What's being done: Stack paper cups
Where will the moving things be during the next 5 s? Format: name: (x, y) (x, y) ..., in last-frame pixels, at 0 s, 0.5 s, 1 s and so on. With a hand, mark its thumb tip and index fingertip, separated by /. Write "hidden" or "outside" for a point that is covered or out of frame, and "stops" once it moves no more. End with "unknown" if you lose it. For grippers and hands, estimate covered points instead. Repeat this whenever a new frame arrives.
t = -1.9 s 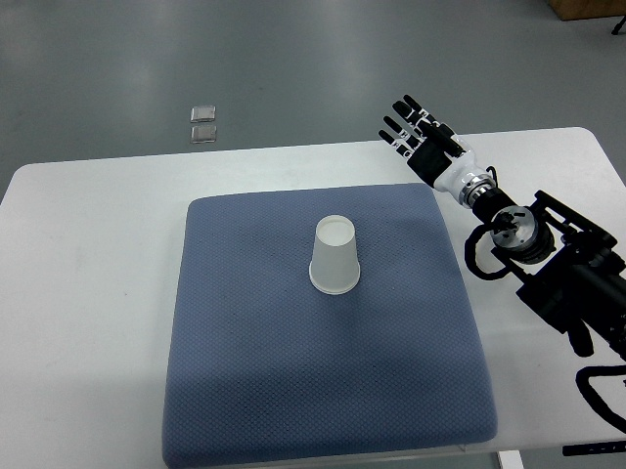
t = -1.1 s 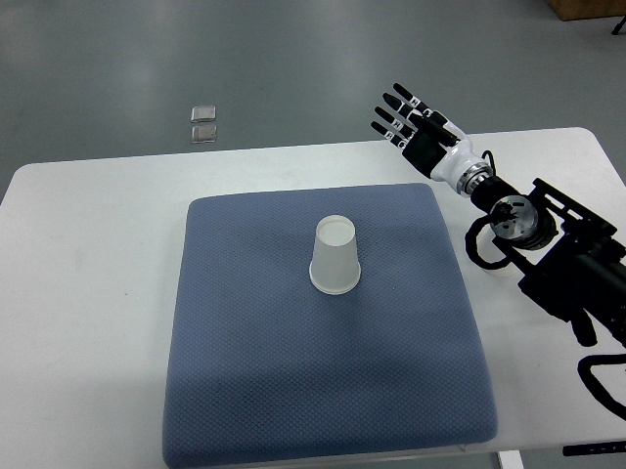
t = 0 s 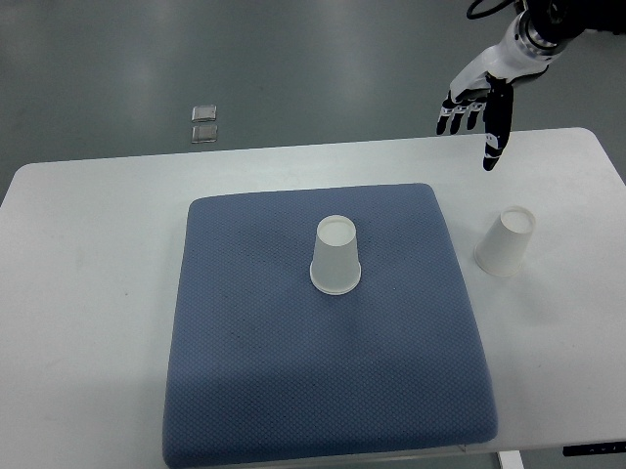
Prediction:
white paper cup: (504, 242) (504, 242) (504, 242) (504, 242) (504, 242) (504, 242) (503, 242) (503, 240) (507, 208) (510, 126) (484, 100)
five-fingered robot hand: (488, 167)/(439, 132) (510, 136)/(445, 96) (529, 191)/(477, 154) (534, 224)/(494, 187) (526, 242)/(494, 202) (522, 247)/(492, 206) (518, 251)/(491, 209) (518, 247)/(496, 214) (523, 214)/(501, 182) (532, 129)/(501, 94) (507, 103)/(469, 66)

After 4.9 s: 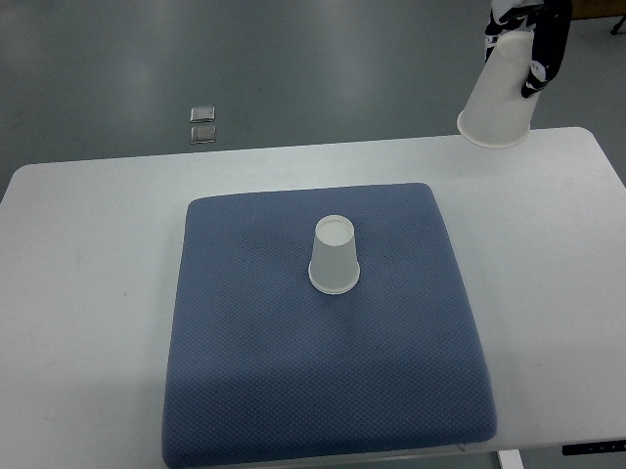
white paper cup: (502, 92) (408, 136) (334, 173) (337, 183) (343, 195) (342, 199) (340, 203) (340, 207) (340, 217) (335, 238) (335, 243)
five-fingered robot hand: (525, 95)/(487, 57) (429, 138)/(392, 103) (352, 175)/(317, 142) (354, 186)/(322, 152) (360, 199)/(328, 165) (360, 203)/(327, 170) (361, 207)/(326, 174) (361, 211)/(325, 179) (362, 218)/(327, 186) (373, 198)/(340, 165) (400, 135)/(375, 106)

